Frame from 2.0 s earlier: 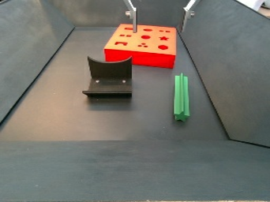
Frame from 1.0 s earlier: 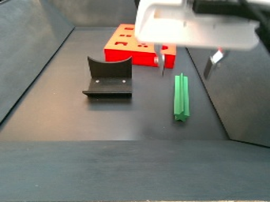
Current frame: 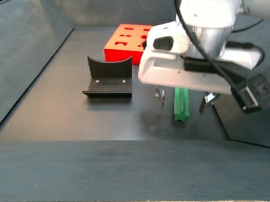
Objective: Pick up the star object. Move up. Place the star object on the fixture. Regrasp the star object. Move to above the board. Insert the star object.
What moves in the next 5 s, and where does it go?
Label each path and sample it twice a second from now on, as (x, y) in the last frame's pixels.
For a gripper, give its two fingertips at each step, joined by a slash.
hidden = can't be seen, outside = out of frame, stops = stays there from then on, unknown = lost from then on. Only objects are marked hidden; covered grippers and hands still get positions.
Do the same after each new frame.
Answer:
green star peg: (182, 97) (182, 97) (181, 97) (184, 97) (186, 90) (189, 78) (194, 61) (196, 39) (183, 26) (158, 18) (140, 14)
gripper: (163, 107)/(198, 111) (173, 112)/(188, 114) (172, 111)/(187, 113) (174, 111)/(190, 113) (177, 107)/(193, 109) (179, 93)/(197, 95) (183, 76)/(202, 78) (190, 51)/(212, 54) (168, 35)/(186, 36) (146, 25)/(161, 26) (130, 22)/(145, 24)

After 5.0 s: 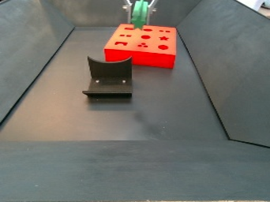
green star peg: (140, 14) (127, 14) (116, 11) (107, 13) (110, 41) hidden hidden hidden (108, 64) stops
gripper: (130, 22)/(145, 24) (117, 23)/(134, 24) (107, 26)/(124, 26) (99, 30)/(116, 29) (103, 58)/(118, 57) (103, 77)/(117, 77) (94, 83)/(124, 82) (90, 65)/(122, 63) (86, 44)/(121, 42) (83, 7)/(119, 4) outside

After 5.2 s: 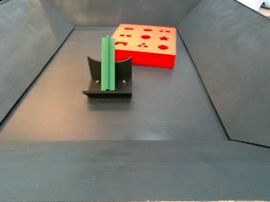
green star peg: (108, 64) (108, 64) (108, 64) (108, 64) (108, 64) (108, 64) (108, 64) (108, 64) (106, 54) (103, 38) (96, 13)
gripper: outside outside outside outside outside (89, 4)/(125, 0) (93, 31)/(125, 28) (95, 51)/(125, 49) (103, 55)/(116, 54) (96, 32)/(111, 30) (88, 7)/(104, 6)

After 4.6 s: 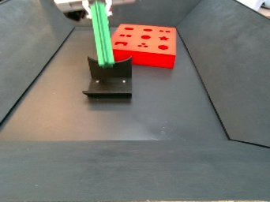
green star peg: (102, 34) (96, 13) hidden hidden hidden hidden hidden hidden hidden (163, 3) (162, 5)
gripper: (95, 29)/(110, 26) (86, 0)/outside outside outside outside outside outside outside outside outside outside

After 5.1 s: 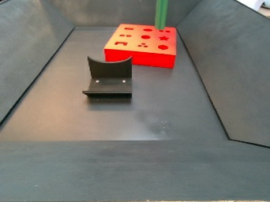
green star peg: (162, 5) (162, 6) (160, 15) (161, 15) (164, 17) (167, 17) (167, 17) (166, 20) (165, 23) (165, 25) (164, 27)
gripper: outside outside (158, 1)/(168, 3) (159, 2)/(168, 4) (160, 4)/(170, 6) (165, 4)/(175, 6) (165, 4)/(175, 6) (165, 5)/(174, 7) (163, 15)/(172, 17) (161, 21)/(170, 23) (161, 21)/(170, 23)

